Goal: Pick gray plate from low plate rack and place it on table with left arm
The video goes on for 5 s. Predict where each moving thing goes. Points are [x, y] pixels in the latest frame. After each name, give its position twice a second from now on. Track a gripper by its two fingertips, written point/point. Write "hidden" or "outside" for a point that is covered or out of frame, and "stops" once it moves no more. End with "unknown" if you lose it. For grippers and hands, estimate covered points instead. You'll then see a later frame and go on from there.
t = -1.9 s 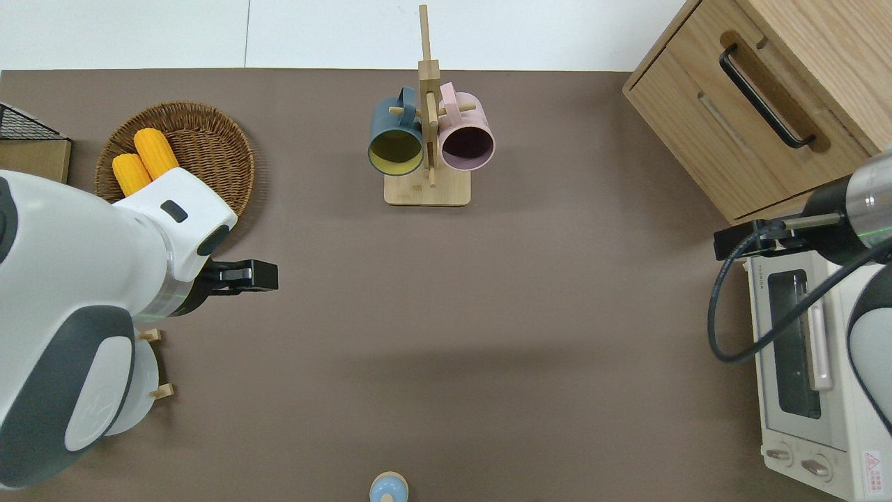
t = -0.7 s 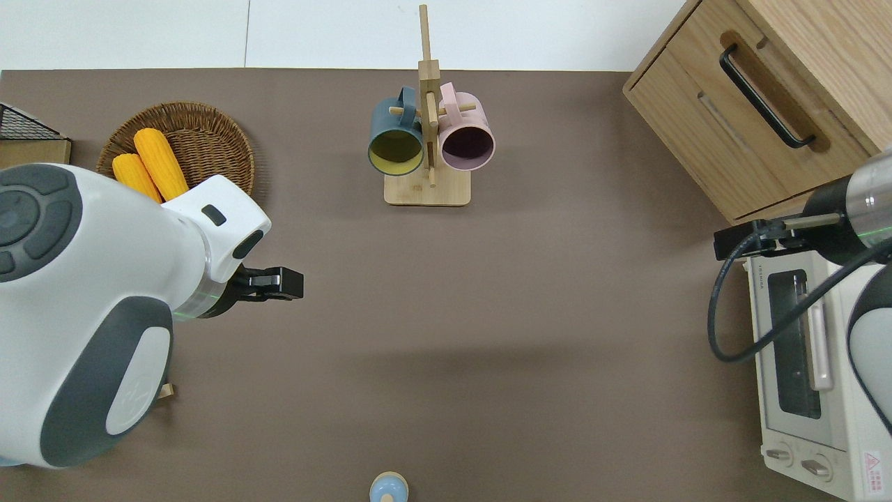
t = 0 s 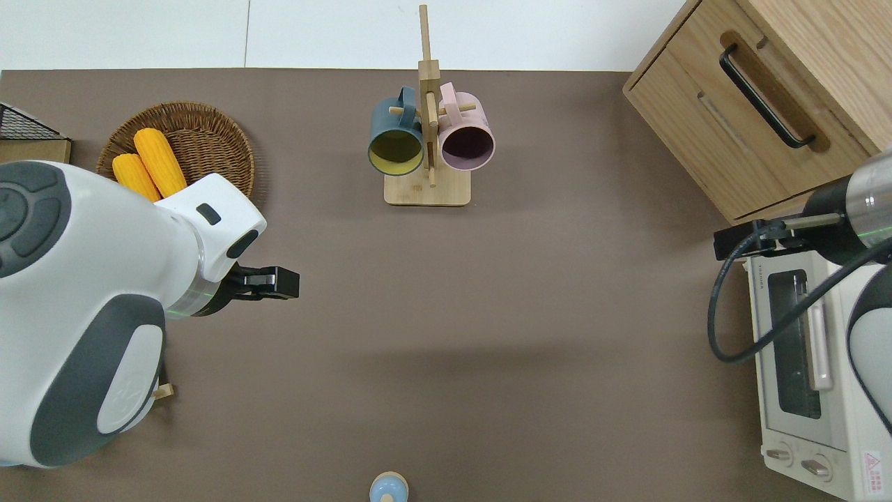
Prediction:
robot's left gripper: [269, 291]/[199, 291] [207, 291]/[135, 290] [123, 305]/[50, 297] [30, 328]/outside [34, 345]/outside [56, 365]/outside [83, 365]/[21, 361] [103, 366]/[43, 363] [98, 366]/[62, 365] [83, 365]/[76, 364] [74, 368]/[68, 367]

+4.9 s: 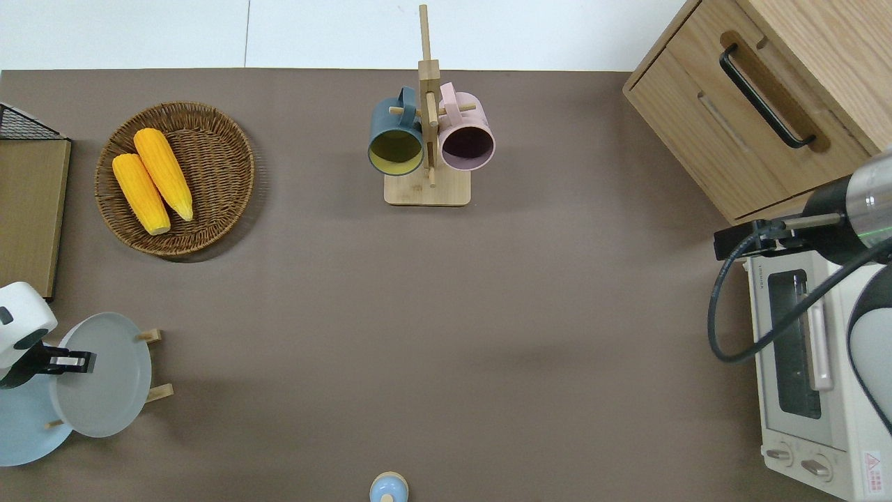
gray plate: [100, 375] [71, 387] [42, 399] [87, 405] [141, 402] [172, 387] [189, 381] [217, 381] [243, 383] [255, 385] [256, 384]
robot's left gripper: [77, 367]/[71, 367] [34, 372]/[27, 372] [26, 386]/[17, 386] [60, 393]/[52, 393] [157, 377]/[152, 377] [160, 367]/[157, 367] [179, 367]/[176, 367] [202, 367]/[200, 366] [238, 372]/[235, 371] [227, 373]/[224, 372] [233, 376]/[198, 368]

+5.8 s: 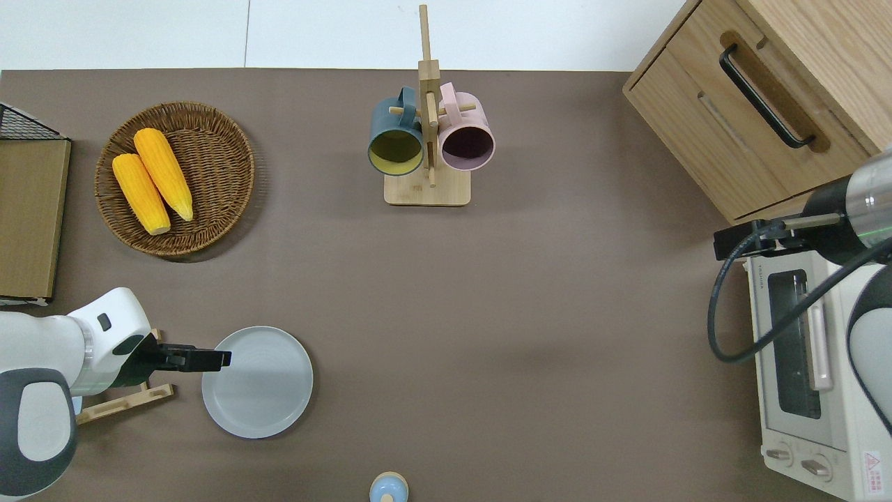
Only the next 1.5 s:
robot's left gripper: [229, 360]/[183, 354] [188, 362]/[130, 356] [157, 365]/[85, 358] [158, 364]/[87, 356]

